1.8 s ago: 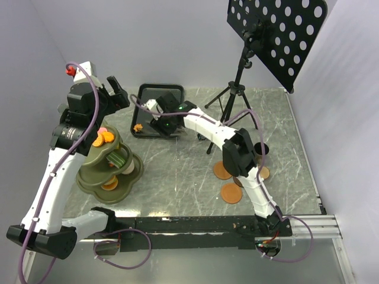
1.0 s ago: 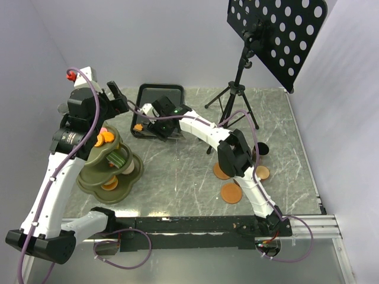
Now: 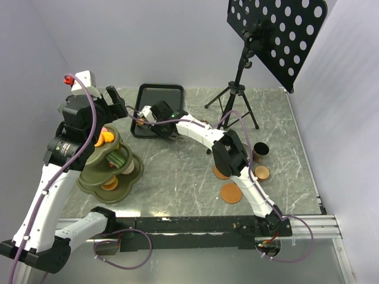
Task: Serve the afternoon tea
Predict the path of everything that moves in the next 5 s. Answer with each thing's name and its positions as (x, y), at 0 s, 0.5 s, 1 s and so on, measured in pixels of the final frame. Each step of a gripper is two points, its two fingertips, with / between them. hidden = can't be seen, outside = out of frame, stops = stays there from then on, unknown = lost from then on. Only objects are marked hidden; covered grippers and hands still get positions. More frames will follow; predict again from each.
orange fish-shaped pastry: (140, 122) (138, 109) (125, 113) (103, 136) (101, 140) (106, 138) stops
metal tongs: (160, 130) (161, 121) (150, 125) (128, 141) (120, 143) (123, 136) (134, 126) (161, 122) (179, 129) (186, 135) hidden
robot's left gripper: (98, 106)/(123, 100) (89, 97)/(115, 90) (86, 92)/(112, 83) (82, 90)/(107, 80) (81, 90)/(107, 81) (82, 91)/(108, 81) (84, 93)/(110, 83) (88, 93)/(113, 82) (66, 95)/(87, 78) (70, 92)/(92, 78) (77, 93)/(100, 80)
robot's right gripper: (163, 137)/(166, 132) (164, 129)/(168, 124) (157, 129)/(160, 122) (139, 149)/(140, 143) (136, 147)/(137, 143) (136, 140)/(137, 136) (144, 131)/(146, 128) (162, 121)/(164, 119) (178, 120)/(180, 118) (183, 129)/(185, 126) (179, 152)/(181, 150)

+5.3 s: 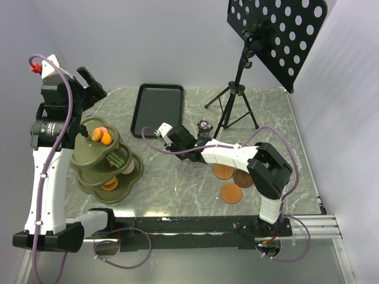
light wooden coaster: (223, 170) (223, 170) (223, 170) (223, 170) (223, 170) (223, 170) (223, 170) (223, 170) (216, 169) (193, 164) (172, 161)
robot's left gripper: (78, 98)/(100, 85) (76, 99)/(99, 86) (68, 106)/(91, 92) (70, 106)/(93, 93) (70, 105)/(93, 91) (72, 106)/(93, 91) (73, 100)/(94, 86) (77, 102)/(98, 89) (76, 107)/(97, 93) (76, 112)/(98, 98) (76, 119)/(98, 106)
robot's right gripper: (178, 152)/(180, 149) (177, 136)/(179, 133) (173, 121)/(176, 118) (179, 123)/(185, 117) (173, 123)/(185, 112) (175, 112)/(190, 102) (200, 122)/(218, 115) (210, 164)/(224, 161) (205, 170)/(216, 168) (178, 167)/(187, 163) (157, 166)/(165, 161)

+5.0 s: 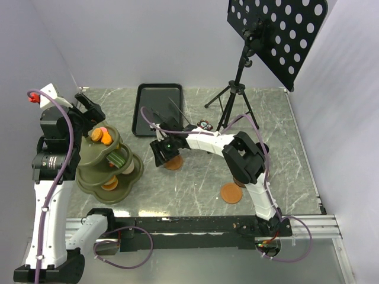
light wooden coaster: (173, 162) (162, 158) stops
light wooden coaster: (231, 193) (231, 193) (231, 193) (231, 193) (221, 194) (187, 185) (165, 178) (159, 176) stops
robot's left gripper: (76, 119)/(98, 106) (76, 119)/(98, 106) (75, 120)/(97, 107) (78, 122)/(99, 109) (78, 124)/(99, 111) (76, 126)/(97, 114) (75, 129)/(97, 117) stops
robot's right gripper: (157, 165)/(165, 161) (148, 157)/(156, 153) (184, 162)/(198, 157) (212, 187)/(227, 185) (206, 196)/(219, 193) (167, 189)/(177, 185) (147, 182)/(156, 178) (142, 180)/(152, 175) (185, 164)/(200, 160) (222, 174)/(236, 173) (228, 177)/(242, 177)

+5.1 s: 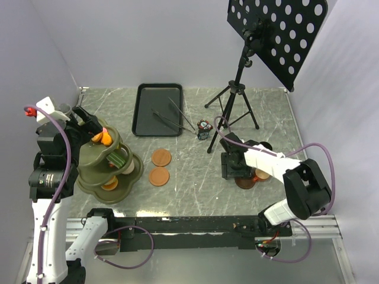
dark wooden coaster: (245, 179) (223, 176) (200, 173) (179, 170) stops
striped grey mug: (243, 154) hidden hidden hidden hidden (243, 154) (243, 154) (243, 154) (244, 153) (244, 152) (231, 151)
robot's left gripper: (72, 129)/(95, 117) (73, 130)/(96, 118) (72, 132)/(95, 119) (71, 132)/(94, 120) (69, 133)/(93, 121) (69, 133)/(92, 121) (71, 129)/(93, 116) (73, 129)/(94, 115) (73, 129)/(94, 115) (72, 128)/(94, 115) (67, 121)/(90, 108)
robot's right gripper: (227, 178)/(241, 178) (206, 179)/(218, 178) (174, 170)/(184, 169) (161, 170)/(170, 169) (159, 168)/(169, 166) (201, 146)/(215, 145) (248, 156)/(260, 157) (247, 159)/(256, 159) (248, 162)/(254, 162) (247, 162)/(250, 162) (238, 160)/(240, 159)

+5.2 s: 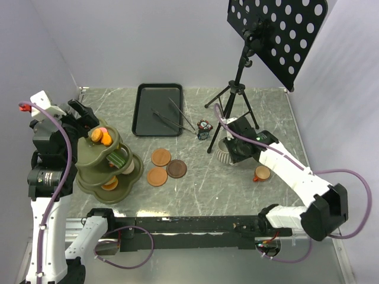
striped grey mug: (227, 151) (186, 142) (167, 146) (156, 152) stops
dark brown mug: hidden hidden hidden (264, 151) (264, 151) (264, 151) (264, 151) (264, 151) (264, 151) (262, 151) (222, 155)
robot's left gripper: (66, 121)/(90, 108) (62, 120)/(87, 108) (63, 121)/(88, 109) (63, 120)/(88, 108) (63, 120)/(88, 109) (63, 120)/(88, 109) (63, 121)/(88, 109) (62, 121)/(87, 109) stops
robot's right gripper: (233, 159)/(235, 158) (194, 145)/(196, 143) (175, 151)/(177, 149) (167, 155)/(169, 152) (167, 154)/(169, 152) (170, 162)/(178, 150) (221, 136)/(239, 133) (256, 144)/(268, 145) (255, 146)/(261, 146) (255, 147)/(255, 147) (210, 154)/(210, 154)

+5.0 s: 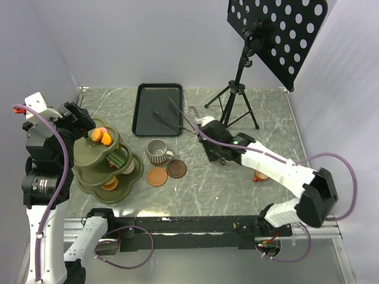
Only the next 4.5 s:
dark brown mug: (220, 156) (179, 160) (176, 162) stops
robot's right gripper: (210, 154)/(210, 154) (174, 160)/(174, 160) (171, 163)/(171, 163) (169, 169)/(174, 162) (185, 150)/(201, 142) (241, 160)/(255, 165) (255, 166)/(264, 172) (258, 166)/(258, 166) (218, 150)/(218, 150) (157, 150)/(157, 150)

